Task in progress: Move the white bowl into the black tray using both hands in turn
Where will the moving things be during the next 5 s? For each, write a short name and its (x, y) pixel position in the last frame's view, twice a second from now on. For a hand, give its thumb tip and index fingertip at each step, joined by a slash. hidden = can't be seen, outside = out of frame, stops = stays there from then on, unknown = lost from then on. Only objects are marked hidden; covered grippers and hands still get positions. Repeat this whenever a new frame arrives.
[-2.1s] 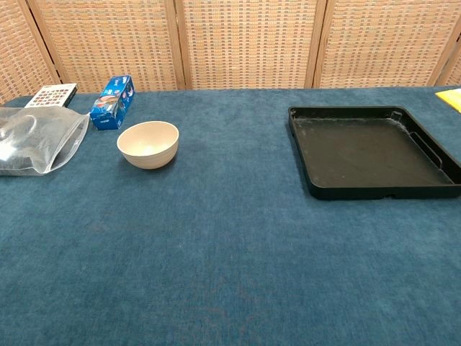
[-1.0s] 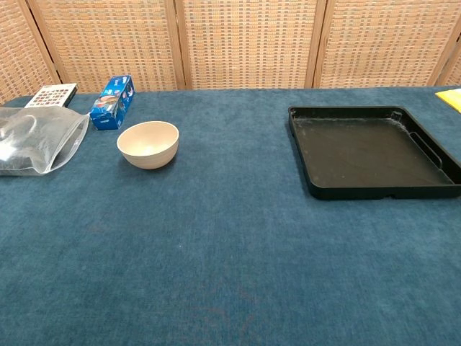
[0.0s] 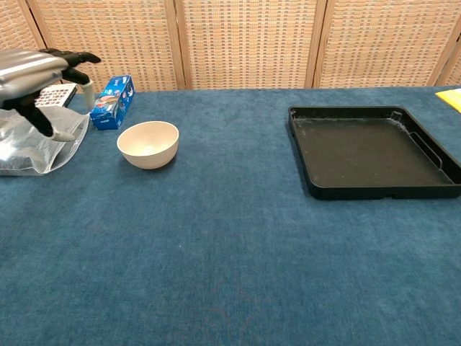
white bowl: (148, 145) (148, 145) (148, 145) (149, 144) (150, 138) (178, 131) (224, 125) (244, 139) (249, 149) stops
left robot hand: (74, 138)/(91, 107) (109, 150)/(121, 132) (120, 161)/(130, 144) (130, 161)/(136, 150) (132, 153)/(135, 146) (158, 146)/(161, 139) (203, 140)/(206, 134) (221, 149)/(232, 135) (214, 150)/(240, 116) (175, 134)/(214, 66) outside

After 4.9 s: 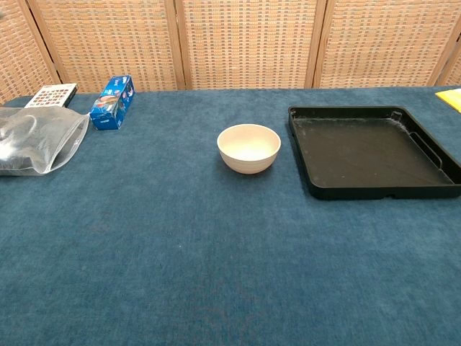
white bowl: (249, 149) (249, 149) (249, 149) (249, 149) (249, 149) (249, 149) (249, 149) (249, 149) (252, 148) (259, 143) (264, 133)
right robot hand: outside outside (392, 142)/(362, 80) (309, 155)/(286, 109) (278, 166)/(263, 133) (271, 174)/(260, 147) (268, 179)/(258, 154) (261, 174)/(257, 158) (258, 169)/(259, 159) (263, 163)/(265, 154) (271, 151)/(272, 142)

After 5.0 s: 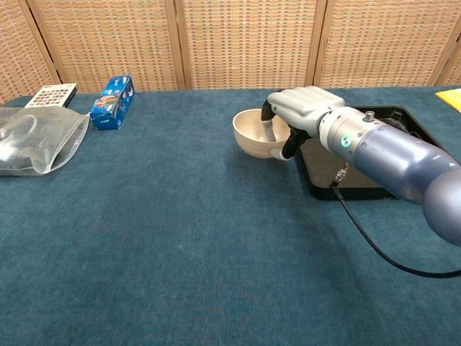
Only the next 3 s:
white bowl: (264, 133) (305, 116) (355, 118) (377, 120) (377, 139) stops
right robot hand: (271, 151)/(272, 142) (311, 131)/(313, 120) (359, 130)/(362, 120) (378, 145)/(382, 134) (382, 158)/(378, 143) (390, 158)/(365, 95) (460, 112)/(444, 55)

